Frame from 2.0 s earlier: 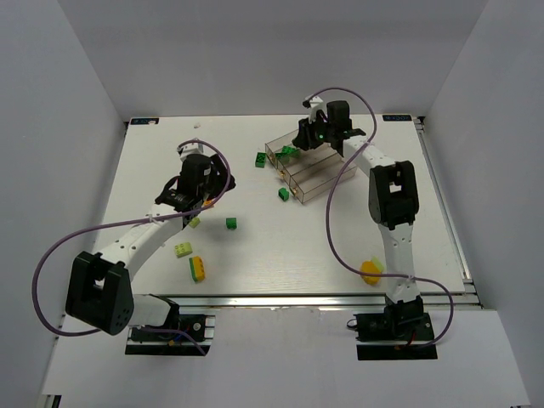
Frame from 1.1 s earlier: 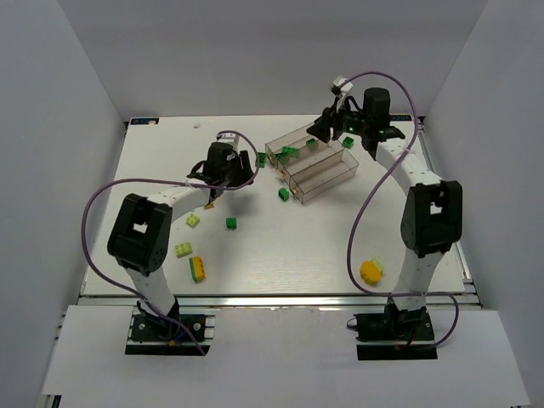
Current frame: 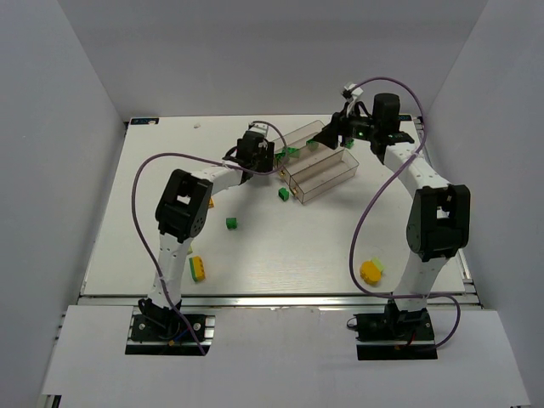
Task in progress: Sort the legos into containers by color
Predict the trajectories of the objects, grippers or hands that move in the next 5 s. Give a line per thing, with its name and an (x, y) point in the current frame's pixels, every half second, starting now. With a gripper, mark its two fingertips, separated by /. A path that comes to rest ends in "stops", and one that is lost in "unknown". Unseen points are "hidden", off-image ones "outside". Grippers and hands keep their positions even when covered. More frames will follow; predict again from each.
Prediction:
dark green rectangular brick: hidden hidden hidden hidden (273, 134) (276, 134) hidden (301, 141) stops
robot's left gripper: (249, 162)/(268, 164) (251, 160)/(268, 163) (254, 161)/(262, 162) (253, 163)/(262, 164) (267, 139)/(276, 139) (273, 140)/(281, 140) (270, 141)/(282, 140) (271, 144)/(273, 144) (224, 159)/(239, 154) (212, 165)/(228, 159) (208, 173)/(225, 167)
robot's right gripper: (314, 137)/(322, 129) (317, 137)/(325, 130) (317, 138)/(326, 131) (321, 148)/(326, 143) (325, 158)/(326, 157) (329, 163)/(332, 160) (330, 164)/(334, 161) (333, 150)/(339, 147) (343, 128)/(358, 128) (352, 132)/(367, 134) (345, 135)/(359, 139)

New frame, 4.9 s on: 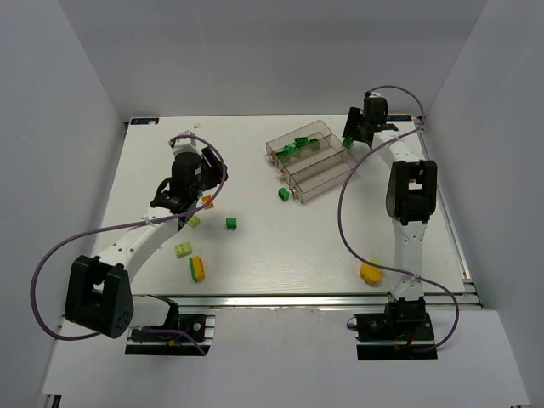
small dark green brick: (348, 142) (348, 142) (348, 142) (348, 142) (349, 141) (345, 124) (321, 118) (305, 128) (291, 145) (287, 150) (287, 150)
robot's left gripper: (208, 172)/(225, 166) (207, 176)/(224, 170) (207, 177)/(224, 170) (207, 177)/(224, 170) (207, 176)/(224, 170) (208, 176)/(224, 170) (209, 177)/(225, 171) (211, 177)/(227, 171) (227, 184)/(243, 177) (254, 188)/(273, 183) (259, 185)/(278, 194)
robot's right gripper: (346, 133)/(362, 136) (344, 135)/(358, 140) (345, 136)/(358, 141) (346, 137)/(356, 141) (348, 136)/(356, 139) (347, 120)/(355, 123) (316, 110)/(322, 109) (300, 125)/(306, 123) (297, 128)/(312, 122) (316, 134)/(320, 126) (321, 157)/(327, 141)

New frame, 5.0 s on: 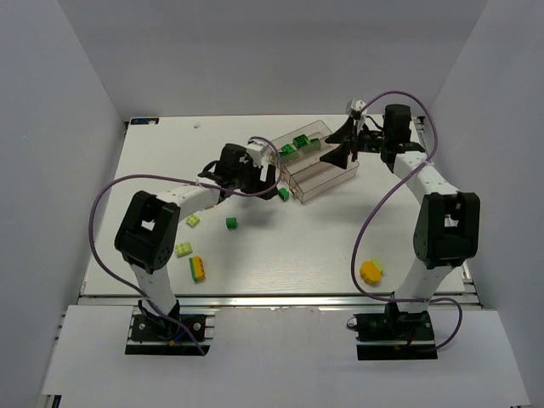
small dark green brick: (283, 195) hidden hidden hidden hidden hidden hidden hidden hidden hidden (280, 148)
robot's left gripper: (258, 184)/(277, 192) (270, 191)/(286, 204) (274, 188)/(289, 201) (279, 191)/(288, 199) (277, 198)/(283, 204) (283, 178)/(291, 182) (287, 146)/(295, 149) (280, 147)/(288, 149) (273, 141)/(289, 143) (255, 145)/(278, 146) (205, 161)/(231, 155)
robot's right gripper: (320, 157)/(325, 140) (332, 157)/(339, 142) (332, 159)/(339, 144) (332, 159)/(339, 145) (332, 160)/(338, 149) (335, 156)/(335, 156) (334, 162)/(334, 162) (331, 168)/(331, 168) (328, 174)/(329, 172) (313, 207)/(313, 183) (273, 238)/(267, 214)

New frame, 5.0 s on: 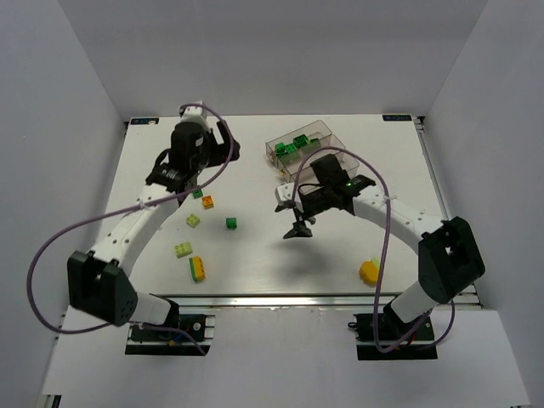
small dark green brick: (231, 223) (231, 223) hidden (231, 223) (229, 223) hidden hidden hidden (236, 223) (259, 184) (270, 170)
robot's left gripper: (211, 150)/(237, 145) (181, 179)/(208, 170) (169, 193)/(196, 182) (161, 196)/(188, 180) (160, 204)/(185, 187) (163, 211)/(186, 193) (163, 211)/(186, 193) (165, 211)/(188, 193) (168, 213)/(190, 196) (181, 211)/(203, 195) (185, 212)/(206, 196)
robot's right gripper: (282, 236)/(275, 212) (241, 239)/(240, 218) (227, 231)/(229, 213) (234, 235)/(236, 217) (233, 237)/(235, 219) (229, 233)/(231, 214) (226, 230)/(226, 210) (225, 226)/(224, 220) (238, 222)/(237, 215) (259, 187)/(261, 180) (284, 156)/(289, 151)

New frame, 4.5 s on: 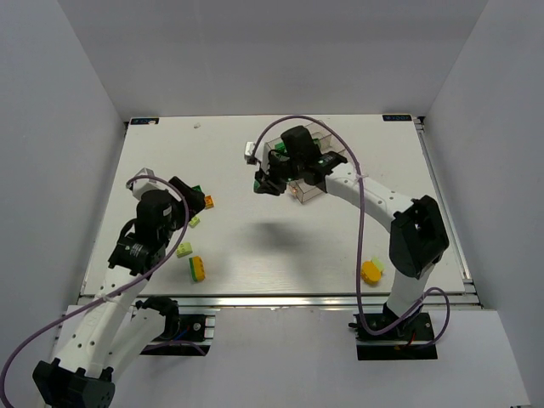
small dark green brick: (258, 184) (270, 170) (281, 155) (286, 149) stops
robot's left gripper: (180, 210)/(201, 194) (184, 212)/(205, 196) (187, 213)/(207, 196) (188, 215)/(208, 198) (188, 215)/(209, 198) (187, 212)/(209, 196) (190, 189)/(207, 181) (184, 196)/(203, 191) (190, 196)/(205, 191) (194, 194)/(203, 191) (226, 169)/(234, 166)
robot's right gripper: (256, 190)/(258, 183) (284, 158)/(288, 153) (282, 140)/(287, 136) (281, 143)/(285, 140) (280, 143)/(286, 139) (282, 145)/(297, 132) (306, 161)/(308, 152) (315, 197)/(319, 179) (314, 199)/(318, 182) (315, 203)/(319, 186) (318, 194)/(318, 193)

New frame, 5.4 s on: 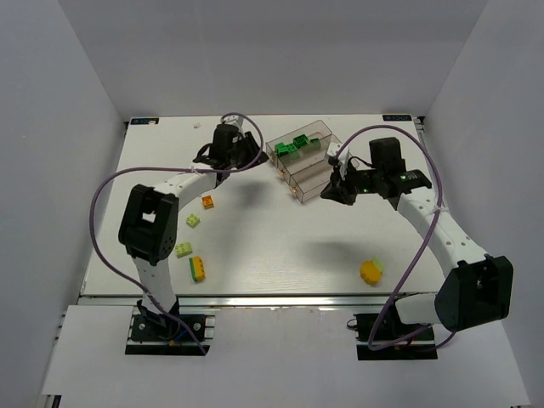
yellow and green stacked brick: (197, 269) (197, 269) (197, 269) (197, 269) (197, 269) (197, 269) (197, 269) (199, 269) (206, 261) (224, 244) (248, 223)
robot's left gripper: (258, 160)/(266, 157) (274, 147)/(282, 144) (286, 143)/(294, 139) (286, 143)/(298, 138) (261, 138)/(272, 135) (200, 207)/(220, 196) (186, 261)/(205, 249) (188, 272)/(207, 264) (197, 265)/(207, 260) (232, 228)/(240, 221) (261, 213)/(268, 205)
robot's right gripper: (321, 195)/(321, 194) (322, 196)/(323, 194) (325, 196)/(326, 195) (326, 198)/(328, 194) (325, 217)/(330, 192) (320, 227)/(319, 202) (314, 230)/(313, 206) (314, 228)/(314, 203) (313, 226)/(314, 202) (290, 227)/(293, 217) (269, 216)/(285, 209)

